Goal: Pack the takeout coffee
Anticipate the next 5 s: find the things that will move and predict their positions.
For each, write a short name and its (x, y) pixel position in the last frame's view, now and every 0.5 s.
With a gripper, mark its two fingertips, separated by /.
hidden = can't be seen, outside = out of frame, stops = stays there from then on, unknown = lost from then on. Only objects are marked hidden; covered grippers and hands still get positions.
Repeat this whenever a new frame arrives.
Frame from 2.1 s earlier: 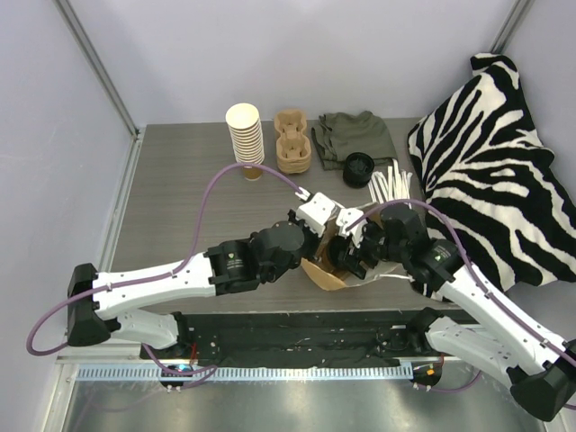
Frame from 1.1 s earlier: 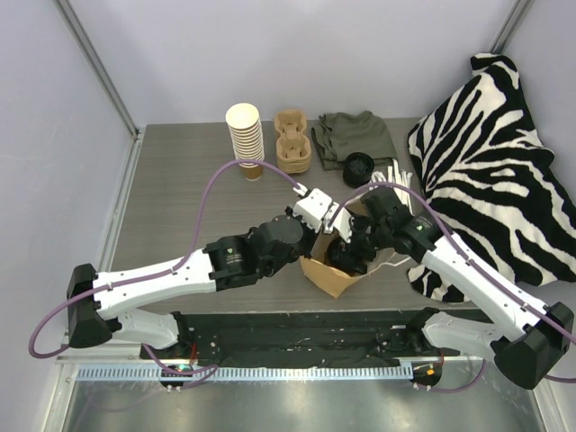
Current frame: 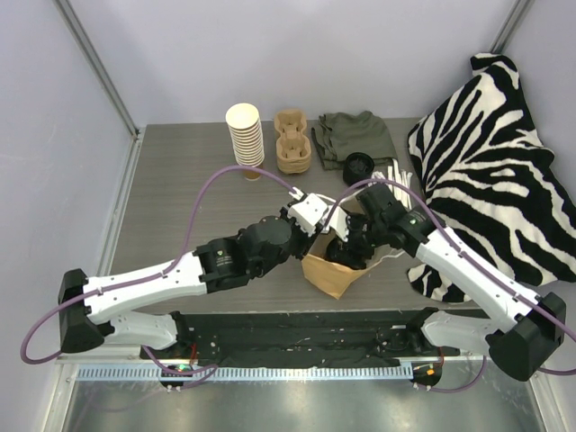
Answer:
brown paper bag: (347, 248) (355, 248) (357, 248) (357, 247) (358, 248) (360, 248) (366, 246) (368, 243) (370, 238) (370, 235) (363, 230)
brown coffee cup with black lid: (339, 256) (347, 257) (349, 257) (350, 257) (351, 257) (353, 257) (357, 251) (359, 249) (362, 243) (362, 241) (356, 237)
robot's left gripper: (310, 220)/(319, 228) (302, 195)/(319, 208) (310, 189)/(331, 203) (332, 188)/(350, 200) (344, 197)/(358, 208) (347, 208)/(347, 208) (347, 213)/(347, 213) (346, 211)/(346, 212) (345, 211)/(345, 211) (345, 208)/(345, 209) (337, 198)/(337, 198)
robot's right gripper: (341, 265)/(345, 239) (346, 267)/(349, 240) (346, 267)/(350, 240) (346, 268)/(350, 241) (346, 269)/(350, 241) (348, 268)/(353, 240) (352, 262)/(359, 234) (354, 257)/(362, 230) (356, 252)/(367, 225) (355, 254)/(361, 227) (350, 250)/(353, 223)

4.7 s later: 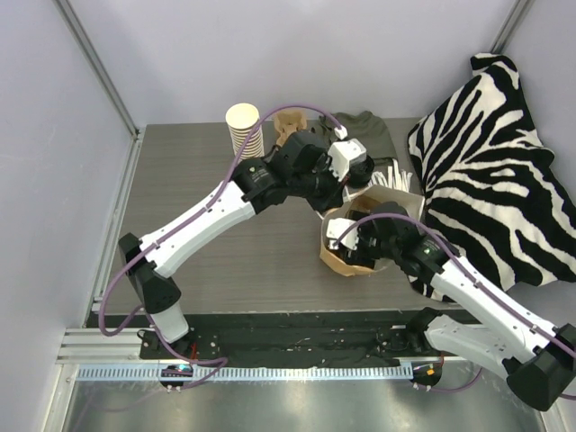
brown paper bag: (367, 233) (360, 228) (359, 229) (360, 232) (359, 236) (356, 238) (355, 241) (355, 244) (351, 240) (348, 237) (347, 236)
robot's left gripper: (342, 203)/(342, 203) (335, 197)/(336, 197) (333, 194)/(333, 194) (333, 198)/(333, 198) (331, 201)/(332, 201) (330, 200)/(330, 201) (329, 201)/(329, 201) (328, 200)/(328, 201) (326, 198)/(326, 198) (322, 194)/(323, 194) (321, 190)/(321, 190)
robot's right gripper: (352, 253)/(357, 226) (350, 249)/(351, 222) (349, 246)/(348, 220) (353, 254)/(353, 224) (355, 259)/(355, 227) (354, 252)/(358, 221) (352, 249)/(356, 217) (352, 246)/(357, 214) (350, 241)/(356, 209) (345, 233)/(353, 201) (342, 230)/(352, 198)

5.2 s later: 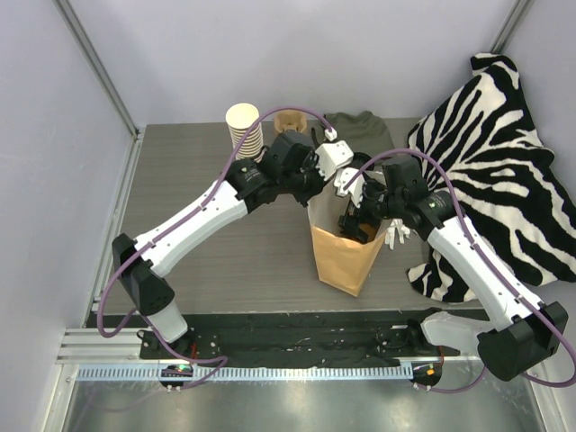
brown paper bag: (347, 235) (345, 230) (343, 227) (342, 230) (340, 228) (341, 233) (343, 229) (342, 225) (336, 228) (327, 230) (324, 228)
brown coffee cup with black lid: (359, 229) (358, 226) (355, 223) (355, 224) (354, 223) (355, 227) (352, 217) (351, 215) (347, 219) (337, 223) (335, 219)
robot's left gripper: (320, 189)/(321, 189) (318, 184)/(318, 185) (316, 183)/(316, 183) (316, 185)/(316, 185) (314, 183)/(314, 183) (310, 186)/(311, 186) (313, 187)/(314, 188) (312, 186)/(312, 186) (310, 187)/(311, 188) (306, 185)/(306, 186) (306, 184)/(306, 184)
robot's right gripper: (341, 230)/(351, 198) (341, 231)/(351, 199) (336, 224)/(348, 194) (334, 222)/(348, 193) (332, 217)/(349, 189) (330, 213)/(350, 186) (332, 219)/(352, 190) (329, 216)/(347, 189) (325, 218)/(341, 190) (322, 205)/(340, 178) (330, 182)/(347, 160)

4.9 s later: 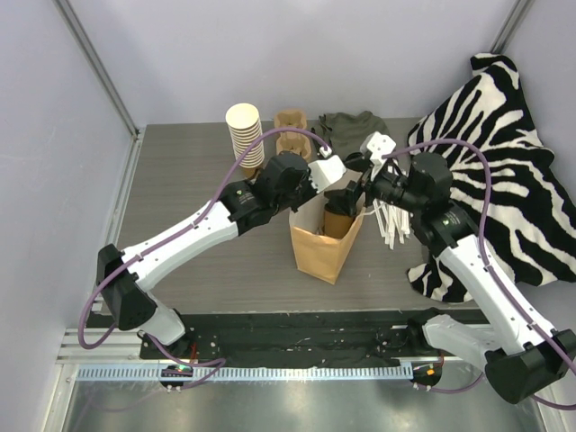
brown paper bag: (326, 229) (320, 227) (319, 229) (320, 229) (321, 225) (323, 216) stops
robot's left gripper: (306, 185)/(306, 185) (304, 182)/(304, 182) (307, 184)/(307, 184) (308, 185)/(308, 186) (290, 149)/(306, 169) (287, 166)/(299, 182) (315, 190)/(323, 201) (324, 196)/(335, 221) (323, 198)/(336, 224) (327, 198)/(339, 221) (333, 206)/(338, 217)
robot's right gripper: (326, 191)/(345, 164) (336, 179)/(353, 161) (344, 182)/(359, 157) (346, 187)/(348, 182) (351, 181)/(351, 181) (358, 175)/(358, 175) (360, 180)/(360, 180) (356, 185)/(356, 185) stops

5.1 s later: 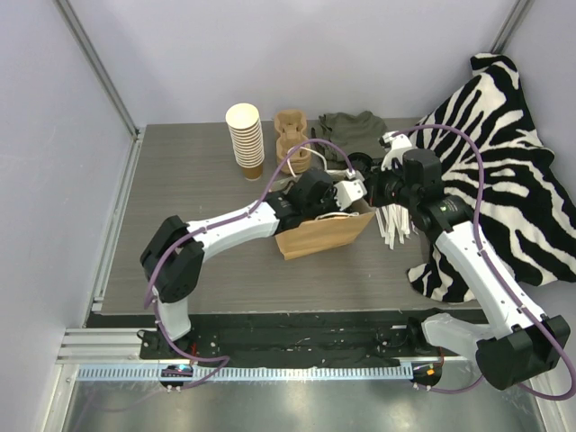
robot's left gripper: (334, 207)/(338, 217) (335, 196)/(338, 200) (326, 195)/(337, 221) (328, 198)/(340, 224) (330, 211)/(333, 220) (334, 196)/(335, 199) (320, 193)/(330, 218) (312, 202)/(321, 231) (325, 203)/(334, 232) (330, 199)/(339, 229) (337, 198)/(344, 223)
robot's right gripper: (358, 189)/(358, 189) (358, 188)/(358, 188) (357, 188)/(357, 188) (361, 188)/(361, 188) (359, 186)/(359, 186) (359, 185)/(359, 185) (358, 189)/(358, 189) (356, 201)/(356, 201) (353, 201)/(353, 201) (351, 197)/(351, 197) (357, 195)/(357, 195)

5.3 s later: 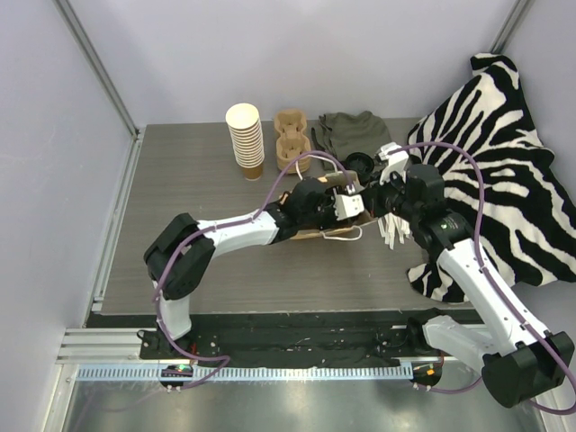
brown paper bag: (326, 207) (323, 206) (326, 200) (328, 197) (324, 199) (320, 202) (319, 199) (317, 194) stops
brown coffee cup with black lid: (335, 207) (333, 206) (336, 200) (337, 198) (336, 199) (332, 199) (324, 186) (324, 162) (301, 147) (256, 139) (244, 143)
robot's left gripper: (337, 202)/(341, 217) (329, 197)/(336, 226) (334, 197)/(340, 225) (339, 198)/(341, 218) (325, 200)/(330, 218) (324, 190)/(330, 210) (312, 184)/(318, 205) (314, 156)/(324, 177) (289, 140)/(304, 161) (237, 137)/(259, 154) (233, 149)/(254, 166)
robot's right gripper: (357, 195)/(357, 195) (350, 197)/(350, 197) (356, 191)/(356, 191) (362, 187)/(362, 187) (350, 192)/(350, 192) (356, 189)/(356, 189) (355, 189)/(356, 189) (347, 186)/(364, 178) (344, 153)/(373, 137) (287, 142)/(305, 123) (258, 144)/(273, 123)

